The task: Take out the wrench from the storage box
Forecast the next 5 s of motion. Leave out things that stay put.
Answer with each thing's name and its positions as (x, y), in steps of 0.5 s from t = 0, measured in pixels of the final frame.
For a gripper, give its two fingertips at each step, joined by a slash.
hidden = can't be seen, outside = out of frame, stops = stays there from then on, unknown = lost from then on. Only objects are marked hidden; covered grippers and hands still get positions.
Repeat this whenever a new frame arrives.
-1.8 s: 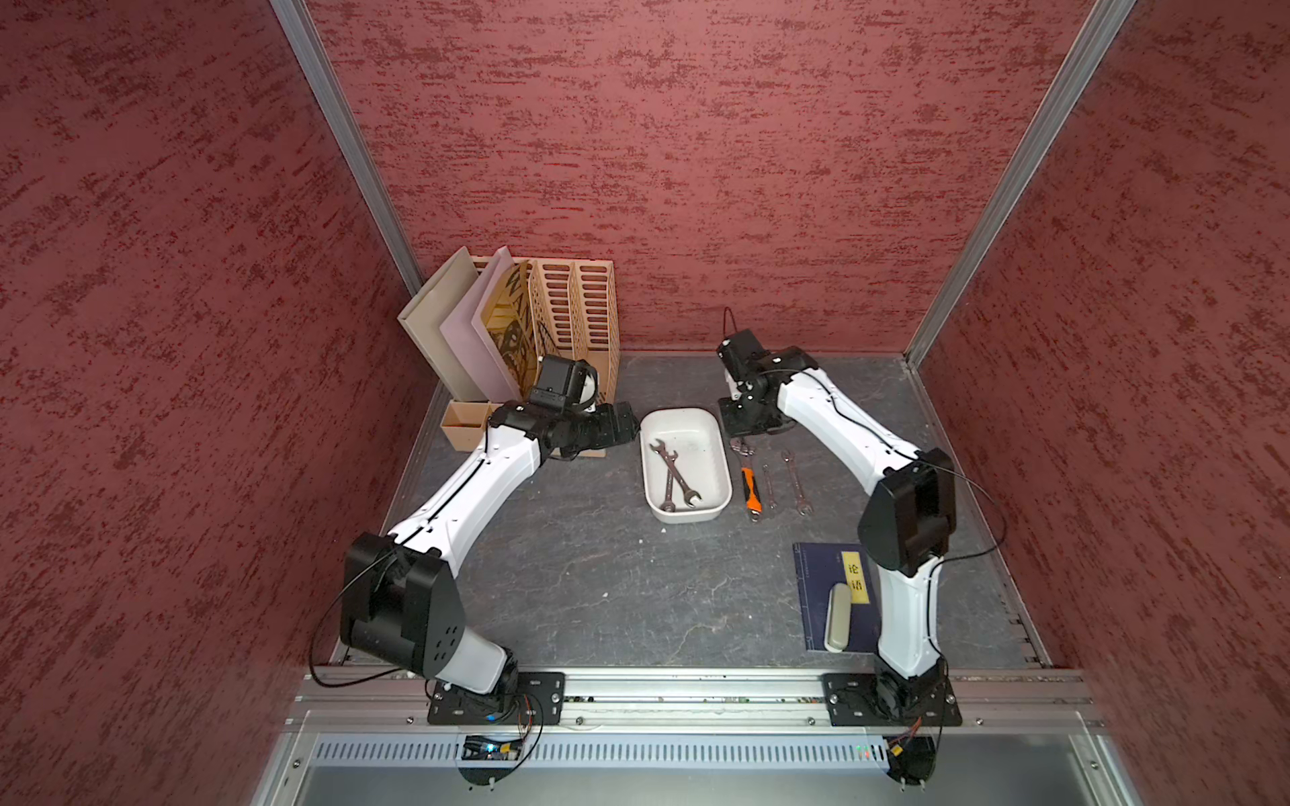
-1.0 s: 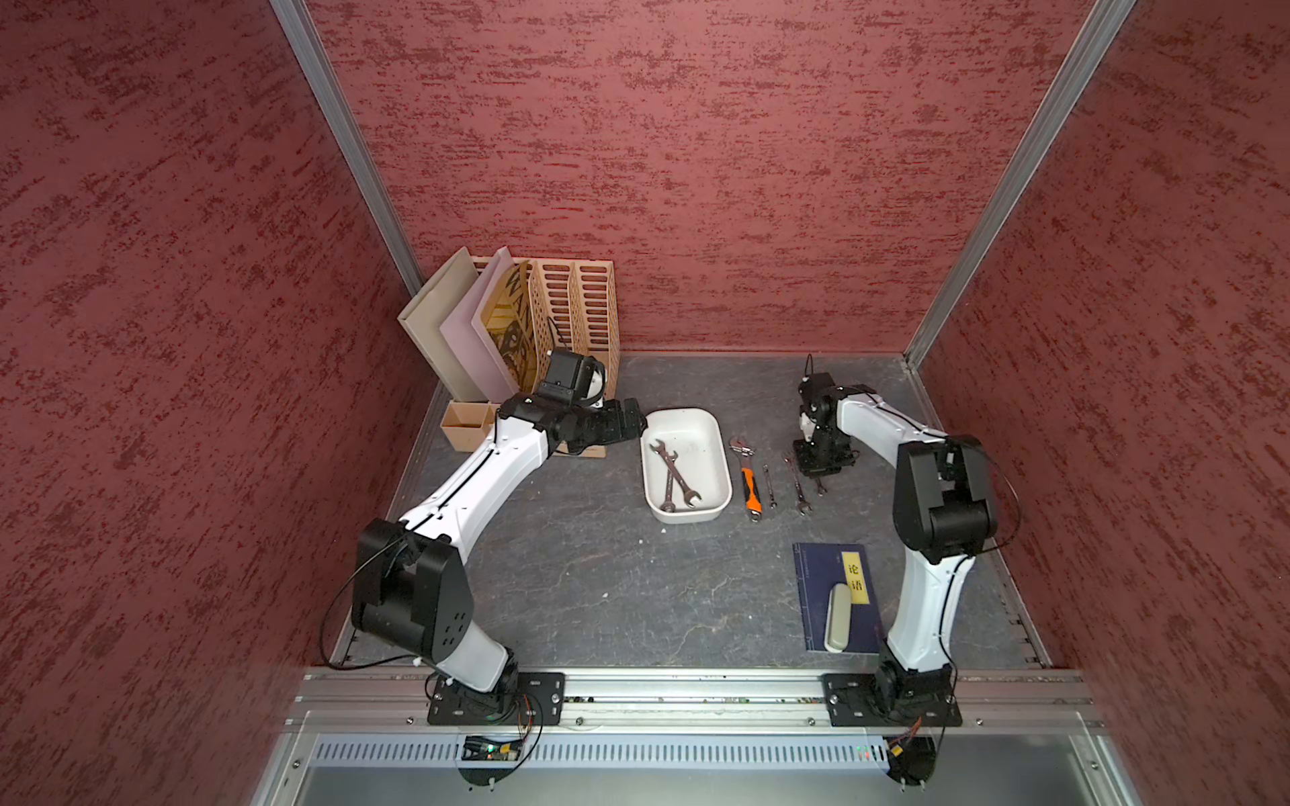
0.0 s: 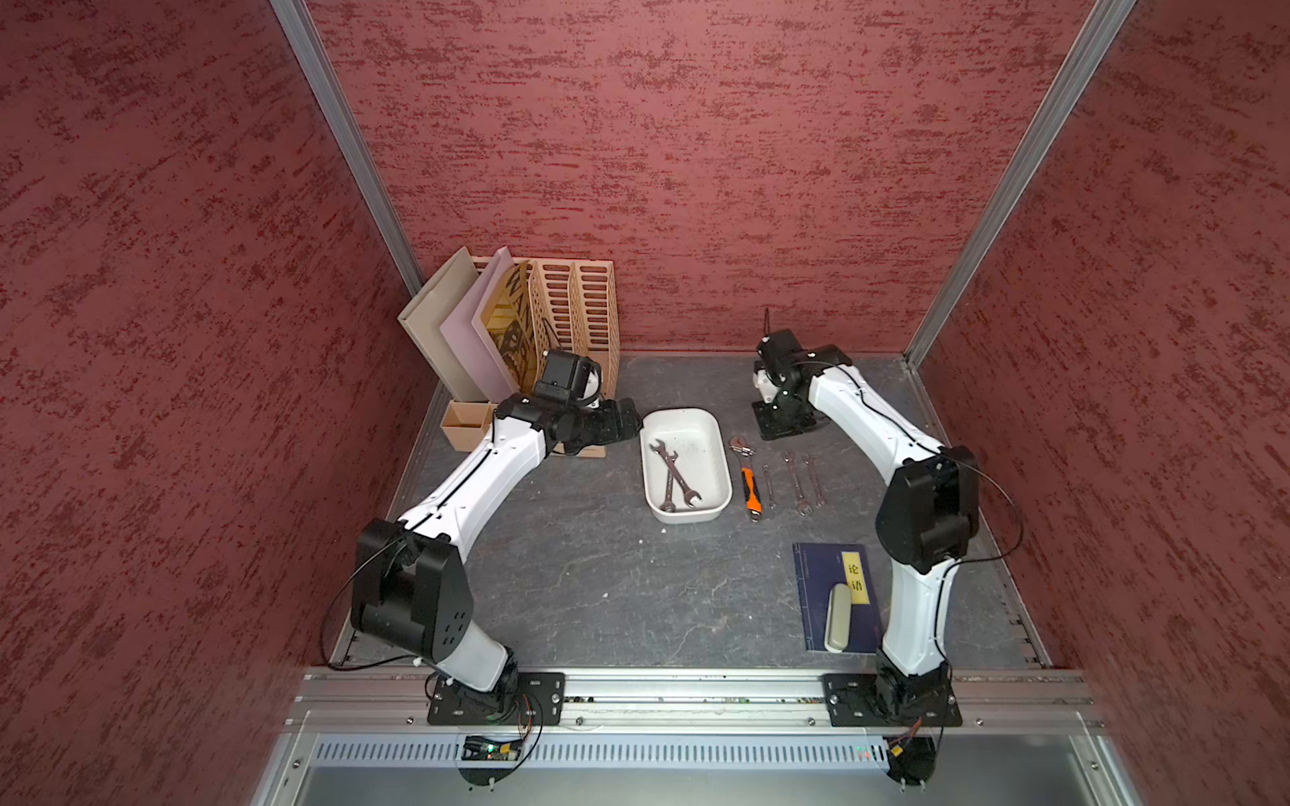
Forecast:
robot's right gripper: (761, 437)/(775, 434) (668, 465)/(684, 459) (667, 468)/(684, 463) (669, 468)/(680, 464) (672, 466)/(679, 464) (674, 462)/(681, 460) (674, 457)/(681, 456) (674, 463)/(682, 462) (674, 476)/(685, 475) stops

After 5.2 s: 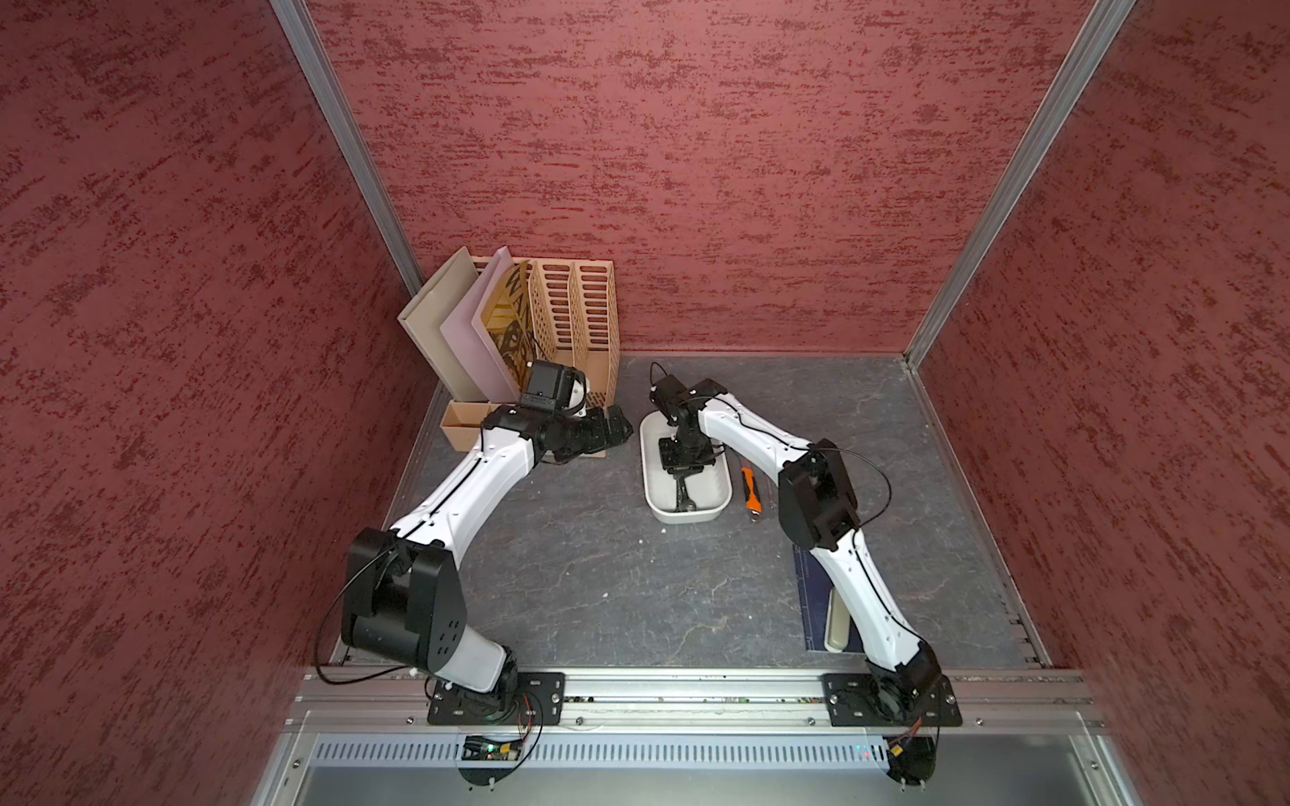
long silver wrench: (681, 474) (680, 474) (679, 474) (679, 474) (682, 472) (683, 468) (685, 459) (695, 451) (718, 515) (732, 576) (722, 584)
robot's right gripper: (678, 475)/(684, 474) (675, 470)/(682, 470) (673, 471)/(682, 471) (674, 474)/(686, 474) (679, 482)/(686, 481) (679, 470)/(686, 469) (679, 463)/(686, 462) (690, 453)/(698, 453) (719, 514)/(727, 514) (730, 580)/(738, 580) (717, 593)/(725, 593)

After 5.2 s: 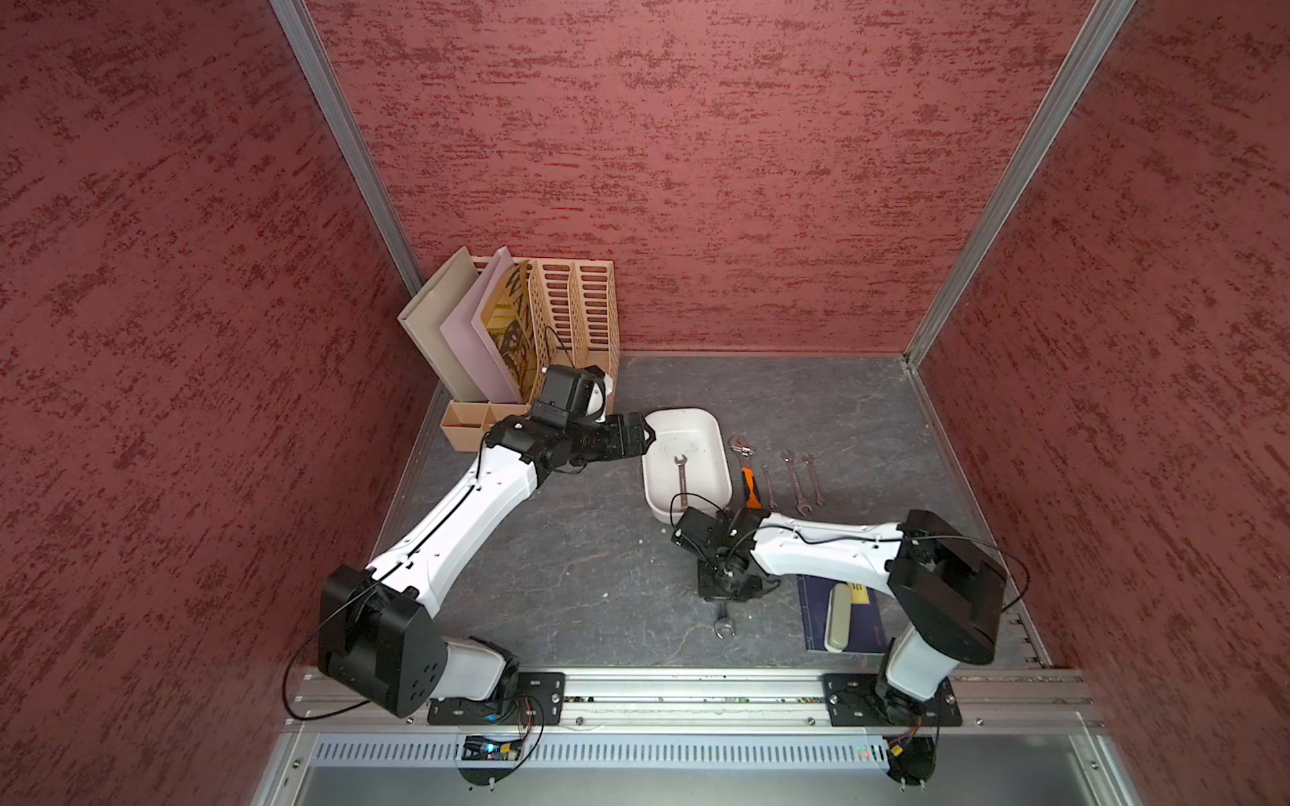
medium silver wrench: (683, 482) (683, 482) (683, 482) (683, 482) (684, 482) (685, 482) (687, 482) (687, 482) (686, 476) (697, 472) (720, 474)
robot's right gripper: (717, 595)/(725, 595) (714, 588)/(729, 588) (681, 497)/(696, 496) (671, 470)/(686, 469) (678, 475)/(689, 474) (680, 478)/(692, 478) (685, 479)/(691, 479) (685, 476)/(691, 476) (685, 465)/(691, 465) (688, 452)/(695, 452) (714, 458)/(721, 458)

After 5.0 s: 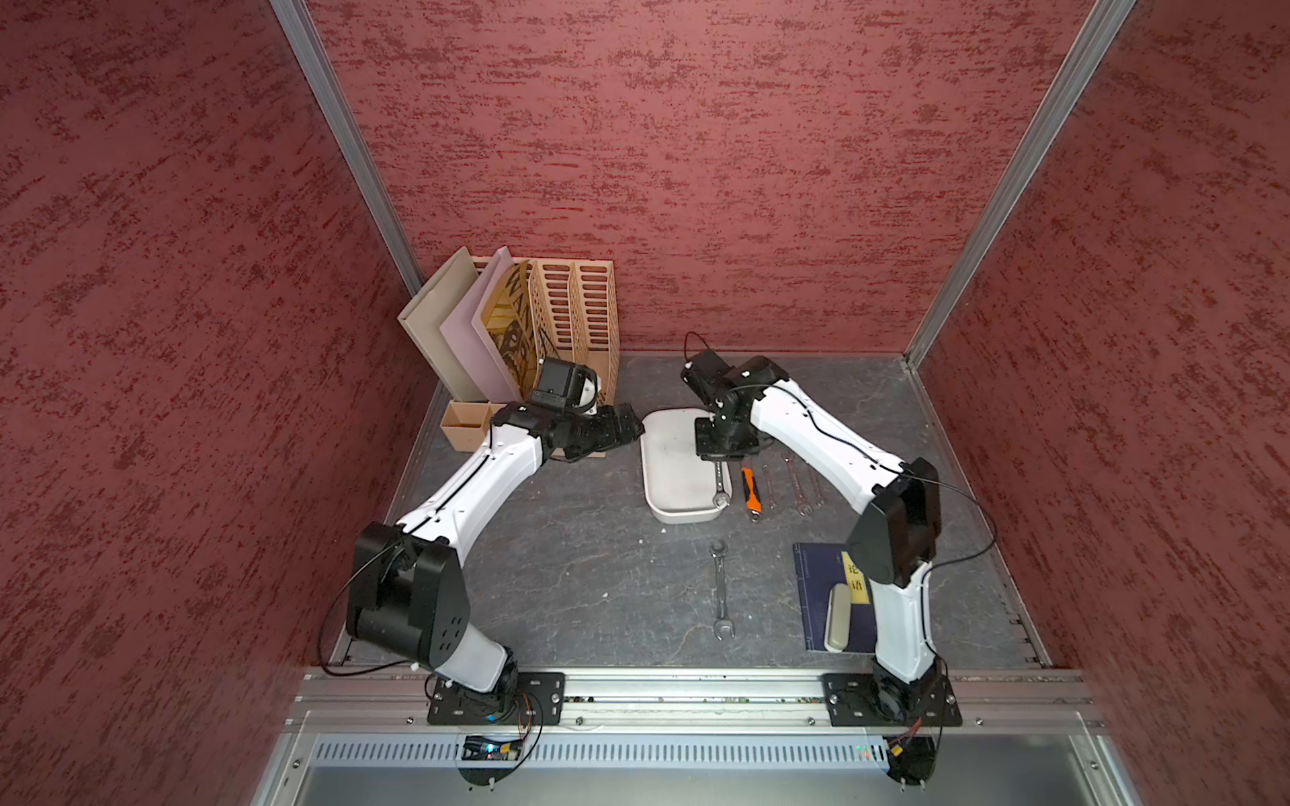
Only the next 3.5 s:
medium silver wrench: (720, 474) (755, 553) (749, 583) stops
robot's left gripper: (601, 444)/(643, 430) (609, 468)/(654, 457) (601, 473)/(647, 462) (601, 474)/(646, 464) (565, 448)/(614, 445) (509, 460)/(557, 456) stops
robot's right gripper: (714, 458)/(721, 458) (752, 545)/(759, 545) (743, 573)/(749, 573) (737, 576)/(754, 576) (740, 477)/(784, 470) (822, 458)/(875, 458) (831, 449)/(879, 454) (817, 447)/(865, 448)

